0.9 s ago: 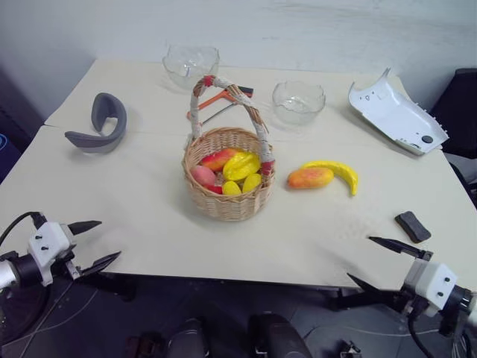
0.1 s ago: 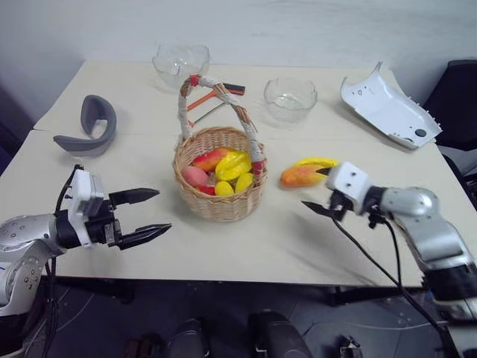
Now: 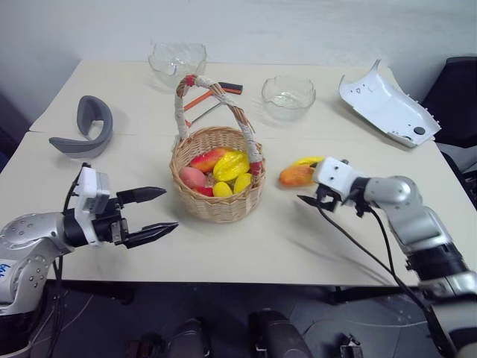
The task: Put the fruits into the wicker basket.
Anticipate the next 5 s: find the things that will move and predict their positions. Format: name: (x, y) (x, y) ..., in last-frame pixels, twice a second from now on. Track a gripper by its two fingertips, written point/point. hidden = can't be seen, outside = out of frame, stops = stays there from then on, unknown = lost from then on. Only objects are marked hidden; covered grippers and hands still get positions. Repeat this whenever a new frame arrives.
orange-yellow mango: (302, 175) (305, 178) (289, 149) (246, 135) (226, 159) (223, 171) (221, 172) (220, 173) (214, 172) stops
yellow banana: (324, 166) (325, 166) (322, 165) (319, 164) (323, 164) (321, 164) (319, 164) (315, 157) (288, 117) (231, 136) (205, 152)
wicker basket with handle: (217, 161) (219, 161) (215, 160) (213, 159) (217, 158) (216, 159) (215, 160) (213, 160) (207, 160) stops
left gripper: (167, 190)/(180, 223) (170, 189)/(183, 221) (167, 185)/(181, 216) (160, 179)/(176, 209) (163, 171)/(179, 202) (179, 165)/(190, 199) (186, 161)/(196, 196) (182, 162)/(195, 196) (173, 168)/(188, 201) (154, 176)/(172, 204) (146, 181)/(166, 206)
right gripper: (296, 195)/(310, 166) (294, 190)/(305, 167) (275, 159)/(286, 136) (234, 140)/(244, 113) (273, 148)/(289, 116) (344, 194)/(373, 170) (346, 195)/(375, 178) (317, 164)/(335, 150) (295, 122)/(309, 111) (237, 122)/(252, 104) (210, 130)/(227, 107)

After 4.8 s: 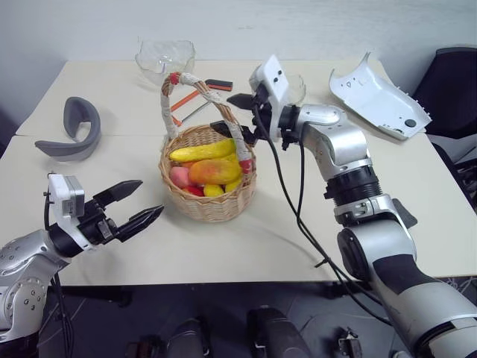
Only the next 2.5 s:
orange-yellow mango: (215, 172) (216, 171) (216, 170) (235, 165) (284, 153) (332, 141)
yellow banana: (205, 151) (206, 152) (206, 153) (228, 148) (280, 137) (333, 125)
wicker basket with handle: (208, 160) (208, 159) (209, 158) (229, 153) (280, 140) (331, 128)
left gripper: (143, 181)/(164, 206) (150, 180)/(170, 206) (157, 179)/(176, 206) (162, 176)/(180, 204) (165, 171)/(183, 199) (169, 166)/(187, 193)
right gripper: (209, 124)/(226, 99) (212, 140)/(228, 119) (214, 157)/(230, 140) (243, 156)/(256, 147) (298, 141)/(318, 133) (353, 125)/(380, 119)

